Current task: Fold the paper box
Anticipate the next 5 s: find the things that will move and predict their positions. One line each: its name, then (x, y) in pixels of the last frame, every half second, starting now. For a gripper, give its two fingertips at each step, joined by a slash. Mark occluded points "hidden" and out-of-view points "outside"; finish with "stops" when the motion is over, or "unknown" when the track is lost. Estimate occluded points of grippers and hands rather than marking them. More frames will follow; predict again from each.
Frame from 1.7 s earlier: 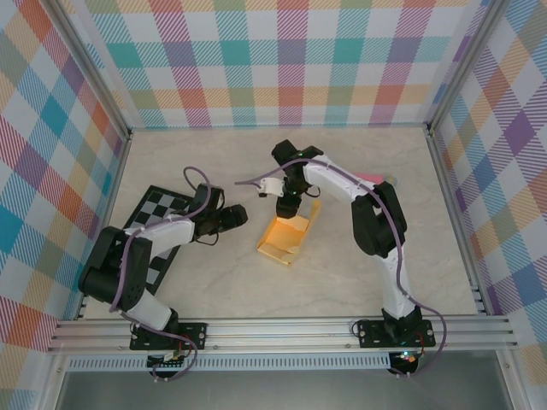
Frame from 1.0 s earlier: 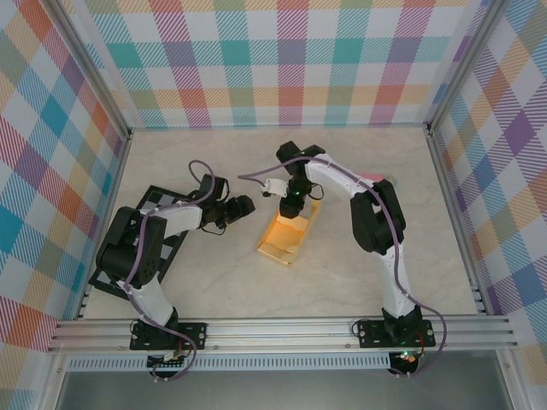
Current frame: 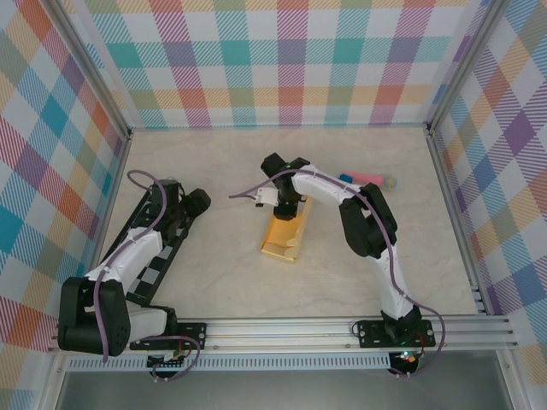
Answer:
yellow paper box: (286, 229) (295, 228) (301, 233) (300, 229) stops
robot's left gripper: (187, 210)/(204, 198) (186, 216)/(203, 203) (191, 217)/(208, 205) (189, 217)/(206, 205) (190, 217)/(206, 205) (220, 209)/(237, 204) (256, 203)/(268, 209) (240, 233)/(256, 230) (241, 233)/(257, 229) (242, 233)/(259, 229) (254, 229)/(270, 224)
robot's right gripper: (284, 216)/(284, 211) (285, 215)/(285, 212) (281, 226)/(280, 222) (279, 221)/(276, 213) (281, 219)/(276, 209) (269, 206)/(268, 181) (319, 169)/(350, 166) (322, 181)/(341, 200) (311, 181)/(323, 204) (298, 187)/(309, 211) (295, 188)/(305, 213)

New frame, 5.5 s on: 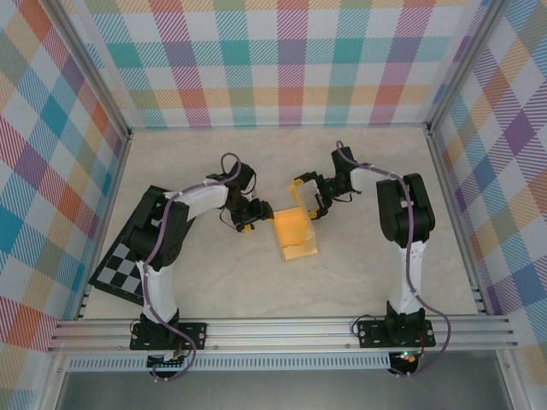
yellow paper box: (296, 225) (297, 225) (298, 228) (299, 228) (300, 228) (299, 228) (298, 224) (300, 211) (291, 203) (282, 200) (276, 197)
robot's left gripper: (256, 229)/(272, 222) (255, 228)/(272, 222) (254, 221)/(270, 216) (266, 197)/(280, 202) (279, 207)/(285, 214) (283, 205)/(287, 210) (283, 212)/(286, 215) (285, 215)/(286, 216) (262, 211)/(263, 211) (255, 213)/(256, 213) (253, 213)/(254, 213)
robot's right gripper: (292, 189)/(302, 213) (292, 189)/(303, 214) (303, 184)/(315, 207) (331, 179)/(344, 205) (351, 193)/(364, 220) (353, 193)/(365, 221) (352, 194)/(365, 221) (353, 194)/(365, 221) (347, 213)/(358, 236) (317, 220)/(328, 229) (301, 213)/(307, 218)

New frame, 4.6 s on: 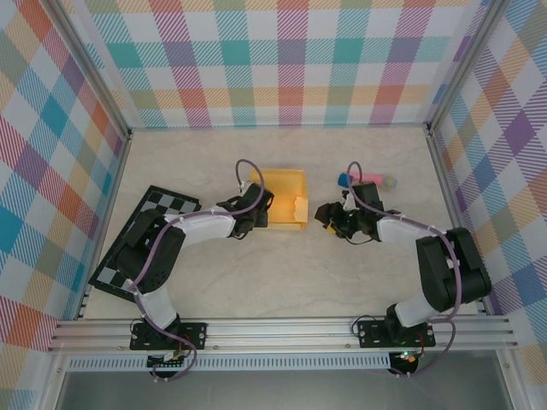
yellow paper box: (280, 199) (274, 196) (270, 196) (269, 195) (272, 195) (271, 195) (272, 195) (274, 194) (277, 192) (277, 192) (285, 184)
robot's left gripper: (255, 213)/(255, 213) (252, 214)/(252, 214) (250, 214)/(250, 214) (249, 214)/(250, 214) (249, 213)/(250, 213) (249, 214)/(250, 213) (249, 213)/(250, 213) (251, 213)/(252, 213) (254, 212)/(255, 212) (254, 212)/(256, 212) (246, 201)/(266, 198)
robot's right gripper: (314, 218)/(323, 225) (300, 211)/(305, 216) (296, 209)/(302, 214) (296, 207)/(301, 211) (295, 206)/(300, 210) (291, 208)/(296, 211) (292, 213)/(298, 215) (292, 214)/(298, 215) (295, 213)/(301, 213) (299, 213)/(300, 213) (301, 219)/(303, 219)

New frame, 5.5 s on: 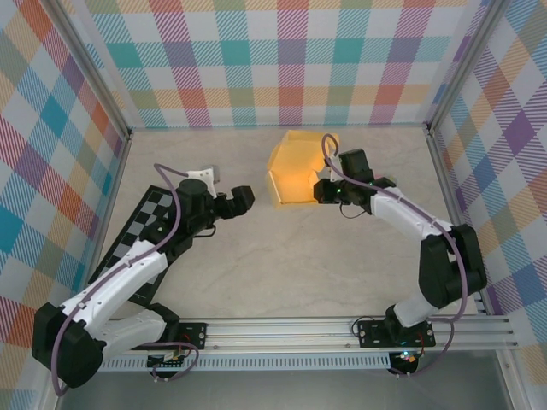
yellow paper box: (301, 167) (298, 174) (299, 165) (297, 178) (292, 205) (291, 212) (285, 224) (285, 230) (290, 227) (295, 224) (297, 223)
robot's left gripper: (225, 195)/(250, 191) (263, 196)/(279, 216) (268, 196)/(283, 225) (263, 163)/(281, 190) (266, 159)/(283, 177) (271, 174)/(289, 189) (248, 178)/(268, 188) (227, 184)/(250, 191) (226, 189)/(249, 194) (230, 188)/(251, 189) (228, 194)/(248, 192)
robot's right gripper: (314, 192)/(315, 192) (305, 187)/(306, 187) (308, 176)/(309, 176) (304, 186)/(304, 186) (299, 201)/(300, 200) (301, 208)/(301, 207) (298, 219)/(298, 218) (299, 223)/(299, 222) (305, 217)/(306, 212) (308, 216)/(311, 207) (311, 223)/(312, 211)

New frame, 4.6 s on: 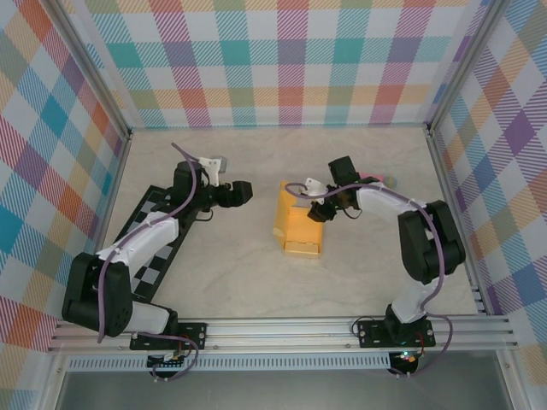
yellow paper box: (297, 223) (297, 223) (297, 219) (298, 217) (299, 217) (300, 216) (297, 214) (294, 210) (293, 206) (295, 214) (288, 215)
robot's left gripper: (230, 186)/(251, 187) (228, 199)/(248, 194) (233, 239)/(254, 230) (234, 242)/(256, 233) (234, 242)/(256, 234) (235, 242)/(256, 233) (235, 241)/(257, 233) (235, 241)/(257, 231) stops
robot's right gripper: (309, 213)/(313, 204) (307, 241)/(306, 228) (297, 263)/(294, 250) (294, 255)/(293, 242) (298, 250)/(299, 237) (300, 253)/(301, 246) (297, 248)/(297, 245) (296, 249)/(297, 244) (294, 241)/(295, 234) (295, 247)/(296, 237) (286, 247)/(285, 239)

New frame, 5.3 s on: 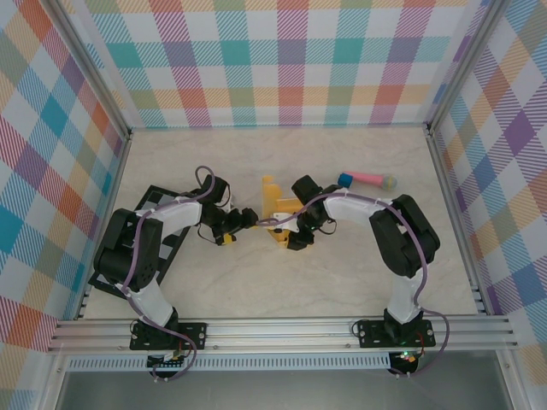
yellow paper box: (284, 215) (279, 209) (284, 206) (291, 197) (291, 208) (291, 208) (291, 208) (291, 208) (291, 208) (290, 202) (295, 195)
robot's left gripper: (237, 239)/(258, 227) (237, 239)/(257, 227) (237, 238)/(257, 227) (238, 220)/(257, 209) (234, 214)/(254, 203) (237, 194)/(255, 185) (221, 214)/(241, 205) (237, 216)/(258, 213) (250, 214)/(267, 218) (254, 211)/(264, 212) (261, 188)/(273, 190)
robot's right gripper: (287, 247)/(286, 241) (290, 244)/(290, 242) (292, 241)/(292, 238) (290, 227)/(293, 216) (307, 210)/(320, 204) (325, 204)/(345, 214) (336, 154)/(350, 167) (310, 167)/(324, 168) (304, 185)/(309, 178) (303, 194)/(304, 192) (321, 189)/(321, 189)

